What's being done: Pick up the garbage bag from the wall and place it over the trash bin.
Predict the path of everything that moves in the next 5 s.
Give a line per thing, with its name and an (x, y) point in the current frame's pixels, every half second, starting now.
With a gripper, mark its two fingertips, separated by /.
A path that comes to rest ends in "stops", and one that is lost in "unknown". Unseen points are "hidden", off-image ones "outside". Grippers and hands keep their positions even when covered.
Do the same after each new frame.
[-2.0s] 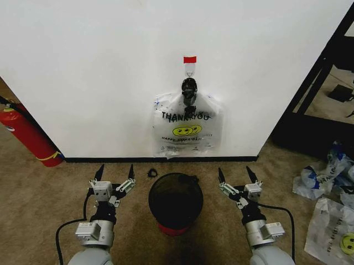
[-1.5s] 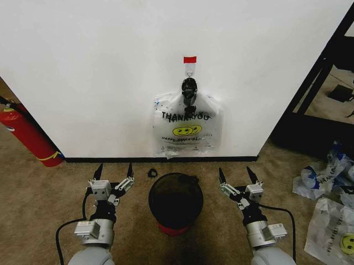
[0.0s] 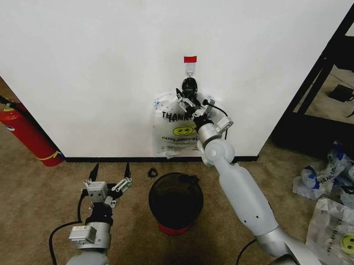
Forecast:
translucent plastic bag with blue handles: (188, 126) (188, 126) (187, 126) (188, 125) (188, 122) (190, 132) (192, 139) (192, 138) (198, 131) stops
robot's left gripper: (99, 165)/(126, 164) (97, 162)/(125, 160) (96, 162)/(125, 160) (97, 162)/(126, 161) (101, 163)/(129, 161) (103, 162)/(130, 161) (103, 162)/(130, 161) (105, 160)/(132, 160) (140, 153)/(164, 155) (170, 131)/(189, 130) (182, 134)/(199, 134)
robot's right gripper: (193, 96)/(179, 89) (190, 94)/(182, 89) (187, 93)/(186, 92) (192, 98)/(192, 98) (193, 130)/(193, 130) (191, 175)/(191, 175) (193, 209)/(193, 209) (197, 207)/(197, 207) (214, 162)/(214, 162) (214, 167)/(214, 167) (217, 166)/(216, 166)

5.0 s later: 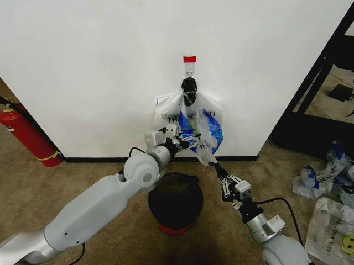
translucent plastic bag with blue handles: (199, 131) (201, 132) (197, 132) (193, 133) (190, 134) (190, 134) (191, 135) (191, 140) (193, 161) (193, 149) (184, 159)
robot's left gripper: (182, 134)/(199, 134) (190, 133)/(196, 133) (187, 128)/(187, 128) (174, 126)/(174, 126) (182, 129)/(182, 129) (180, 131)/(181, 131) (184, 130)/(184, 130) (179, 130)/(179, 130) (173, 177)/(173, 177) (153, 135)/(153, 135) (144, 145)/(144, 145)
robot's right gripper: (217, 166)/(216, 166) (219, 165)/(219, 165) (223, 166)/(223, 166) (244, 179)/(233, 185) (225, 138)/(206, 142) (215, 136)/(197, 139) (204, 134)/(197, 135) (203, 136)/(203, 136) (219, 166)/(219, 166) (236, 125)/(236, 125) (223, 143)/(223, 143)

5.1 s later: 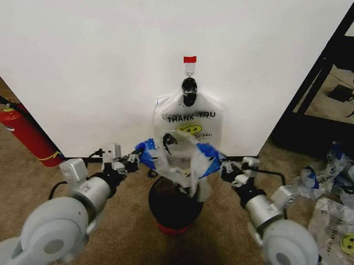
translucent plastic bag with blue handles: (182, 162) (183, 172) (183, 181) (179, 190) (175, 200) (176, 202) (177, 204) stops
robot's left gripper: (143, 149)/(143, 149) (132, 146)/(132, 146) (155, 162)/(155, 162) (148, 180)/(148, 180) (139, 199)/(139, 199) (135, 212)/(136, 212) (137, 219)/(137, 219) (140, 218)/(140, 218) (135, 212)/(143, 213) (128, 212)/(150, 215) (139, 179)/(162, 189)
robot's right gripper: (219, 150)/(219, 150) (218, 163)/(217, 163) (214, 172)/(214, 172) (209, 185)/(209, 185) (214, 202)/(214, 202) (219, 212)/(219, 212) (219, 215)/(218, 215) (218, 209)/(218, 209) (227, 203)/(221, 202) (238, 204)/(220, 208) (233, 215)/(214, 211)

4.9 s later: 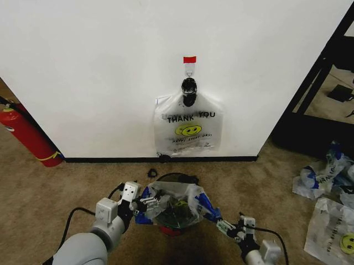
translucent plastic bag with blue handles: (176, 205) (175, 204) (175, 204) (174, 204) (175, 204) (175, 204) (175, 202) (176, 201) (176, 197) stops
robot's left gripper: (137, 184)/(160, 191) (140, 178)/(163, 189) (139, 179)/(160, 189) (141, 177)/(158, 192) (144, 176)/(159, 189) (150, 178)/(159, 186) (156, 182)/(156, 182) (157, 177)/(157, 177) (162, 172)/(162, 173) (158, 169)/(158, 169) (163, 170)/(163, 170)
robot's right gripper: (240, 211)/(219, 210) (224, 209)/(208, 215) (232, 193)/(216, 208) (218, 179)/(204, 198) (200, 182)/(187, 201) (193, 183)/(187, 195) (190, 187)/(189, 188) (191, 178)/(191, 178) (190, 171)/(190, 171) (192, 170)/(192, 170) (193, 172)/(193, 172)

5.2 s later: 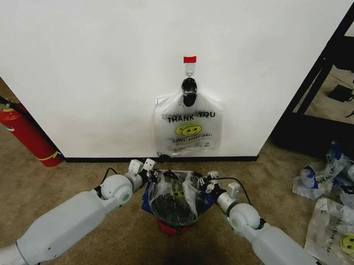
robot's left gripper: (159, 170)/(159, 170) (156, 171)/(156, 171) (152, 179)/(152, 179) (151, 172)/(156, 174) (134, 162)/(151, 168) (133, 169)/(153, 174) (129, 189)/(146, 183) (132, 194)/(146, 186) (141, 193)/(150, 188) (145, 190)/(146, 190) (146, 189)/(147, 189)
robot's right gripper: (194, 174)/(194, 174) (194, 173)/(194, 173) (199, 178)/(199, 178) (202, 176)/(200, 176) (230, 172)/(219, 171) (226, 183)/(209, 182) (239, 207)/(228, 199) (227, 202)/(222, 198) (220, 202)/(220, 202) (223, 204)/(221, 202) (219, 205)/(213, 200)

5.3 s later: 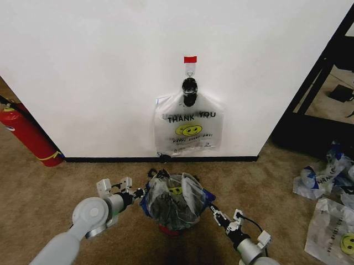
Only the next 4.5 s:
robot's left gripper: (149, 189)/(149, 189) (149, 188)/(150, 188) (149, 198)/(149, 198) (146, 209)/(146, 209) (145, 204)/(148, 203) (131, 197)/(145, 195) (131, 182)/(151, 181) (135, 181)/(156, 181) (136, 181)/(157, 180) (139, 183)/(160, 182)
robot's right gripper: (212, 204)/(209, 203) (212, 203)/(212, 203) (216, 209)/(216, 209) (215, 214)/(215, 214) (220, 212)/(219, 211) (241, 211)/(229, 210) (222, 180)/(205, 179) (214, 189)/(196, 189) (204, 196)/(195, 196) (199, 197)/(199, 197)

